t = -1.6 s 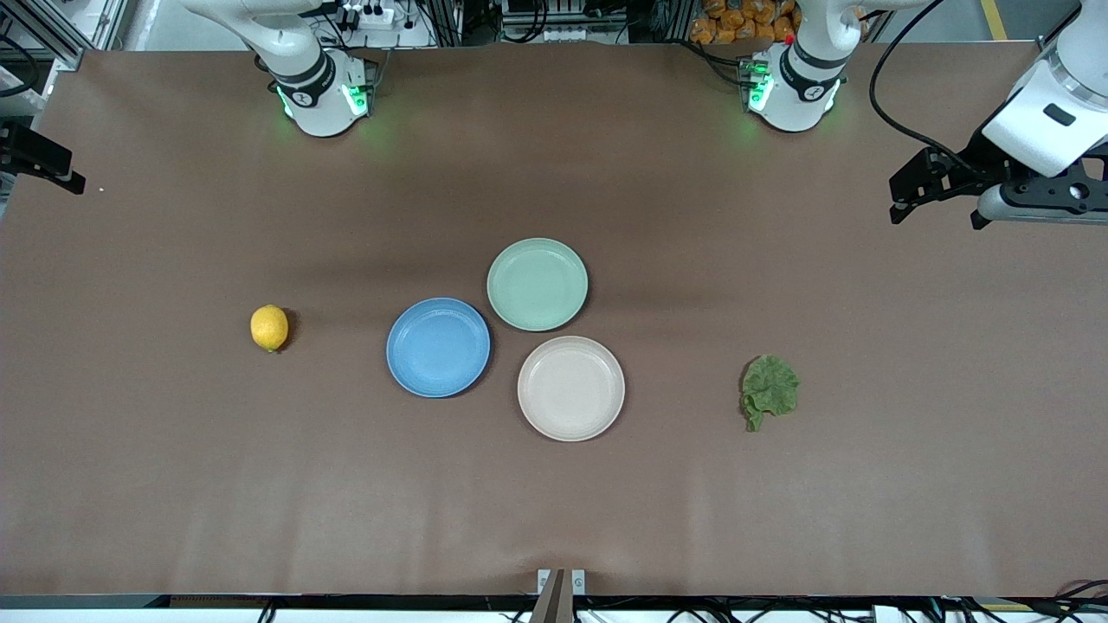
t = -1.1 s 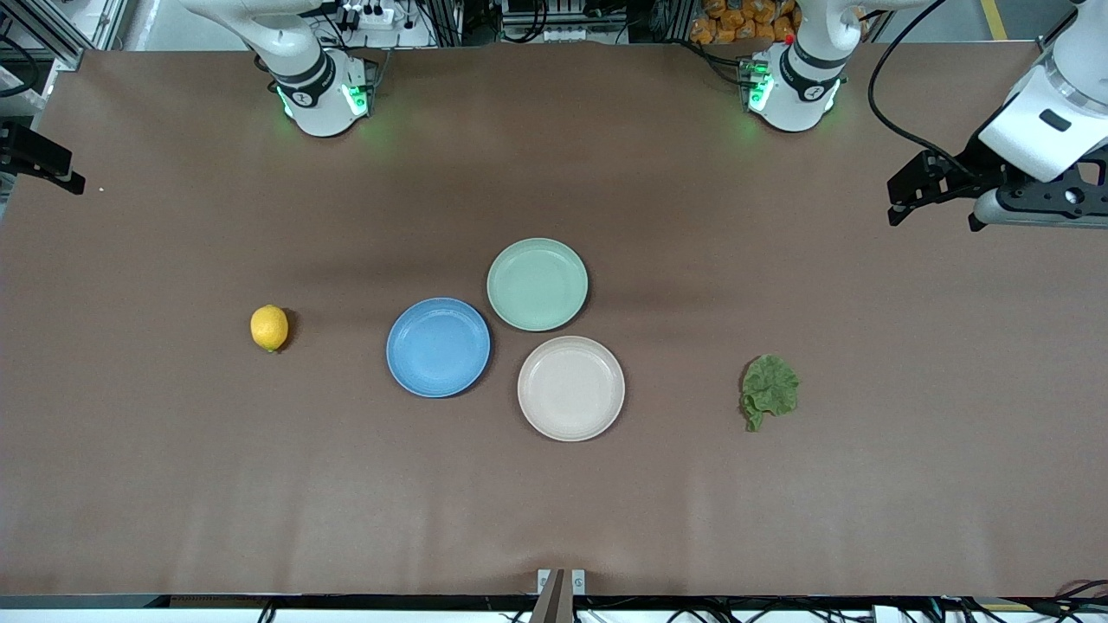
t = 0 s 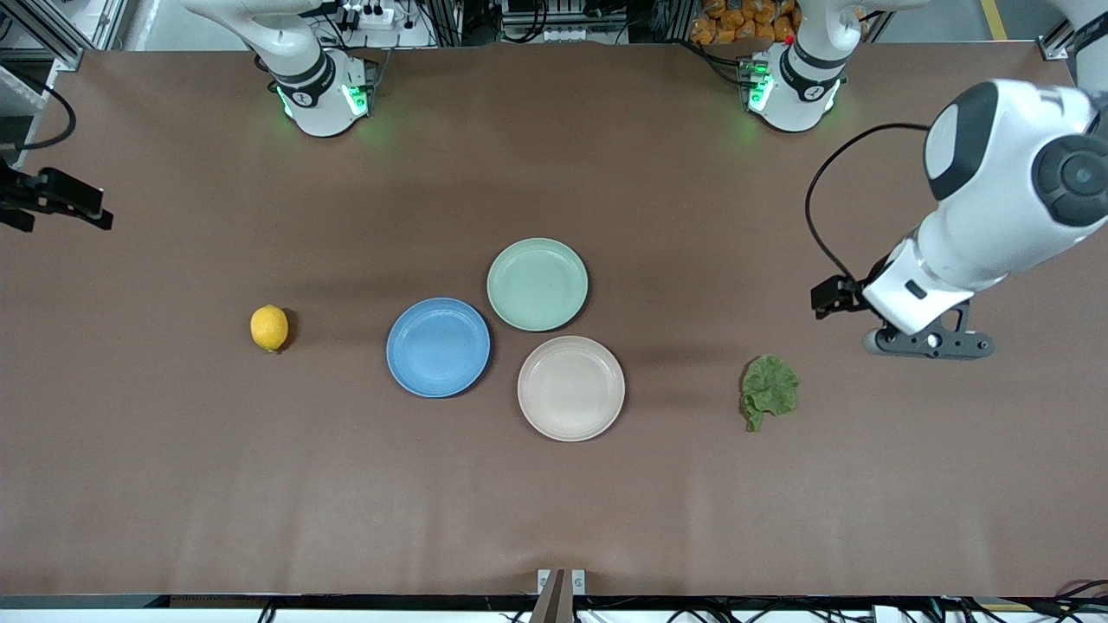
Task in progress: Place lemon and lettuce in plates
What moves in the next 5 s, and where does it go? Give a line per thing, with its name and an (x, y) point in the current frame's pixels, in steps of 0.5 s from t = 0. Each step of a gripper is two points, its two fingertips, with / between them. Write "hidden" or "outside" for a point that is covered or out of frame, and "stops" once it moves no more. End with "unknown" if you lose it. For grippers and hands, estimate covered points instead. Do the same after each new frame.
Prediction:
yellow lemon: (268, 327) (268, 327) (268, 327) (268, 327) (268, 327) (268, 327) (272, 328) (283, 333) (294, 337) (314, 341) (361, 344)
green lettuce leaf: (769, 389) (769, 389) (769, 389) (769, 389) (769, 389) (769, 389) (768, 391) (764, 399) (761, 406) (750, 411) (714, 406)
robot's left gripper: (820, 316)/(882, 319) (798, 348)/(856, 350) (778, 376)/(832, 378) (762, 397)/(812, 399) (750, 398)/(800, 402) (741, 398)/(788, 403) (739, 391)/(786, 397) (744, 392)/(784, 397) (763, 399)/(767, 400) (754, 415)/(755, 415) (730, 418)/(731, 418)
robot's right gripper: (37, 226)/(109, 223) (97, 274)/(160, 272) (164, 312)/(218, 309) (210, 328)/(258, 326) (231, 333)/(277, 331) (244, 334)/(288, 331) (256, 334)/(285, 332) (253, 334)/(283, 333) (251, 342)/(283, 339) (306, 348)/(337, 346) (372, 348)/(403, 348)

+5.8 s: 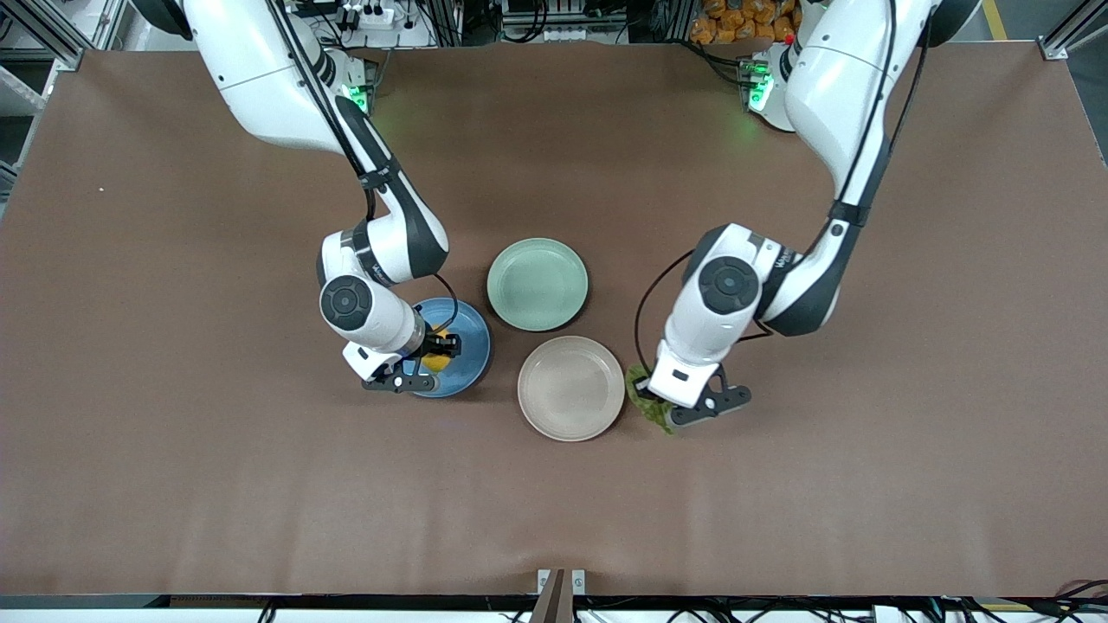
green lettuce leaf: (656, 398) (617, 380) (595, 373) (592, 378) (590, 384) stops
robot's left gripper: (660, 398)/(661, 398) (619, 377)/(620, 377) (598, 369)/(599, 369) (585, 378)/(601, 372) (576, 386)/(620, 369) (651, 416)/(696, 397) (744, 415)/(793, 400) (776, 379)/(824, 363) (814, 333)/(864, 317) (855, 327)/(911, 313) (879, 286)/(947, 279)
robot's right gripper: (422, 353)/(451, 352) (420, 352)/(454, 352) (416, 358)/(460, 359) (383, 359)/(430, 360) (306, 352)/(355, 350) (224, 341)/(276, 341) (164, 315)/(220, 313) (111, 278)/(174, 277) (54, 250)/(125, 250) (4, 228)/(82, 229) outside/(67, 225)

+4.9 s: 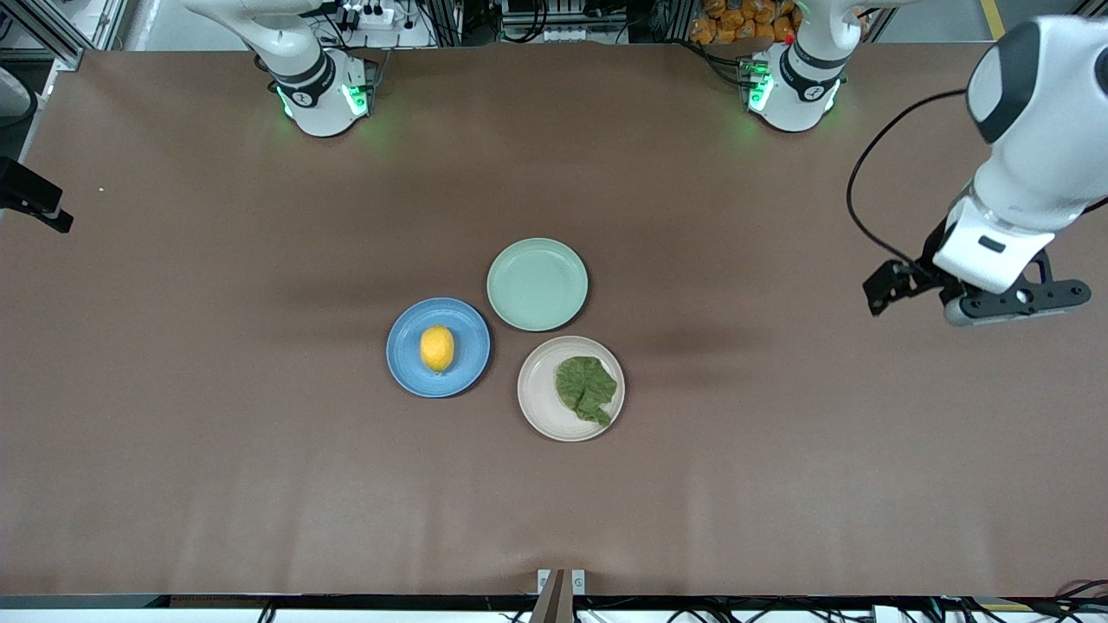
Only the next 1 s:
robot's left gripper: (875, 309)/(940, 300) (900, 238)/(973, 235) (916, 213)/(994, 212)

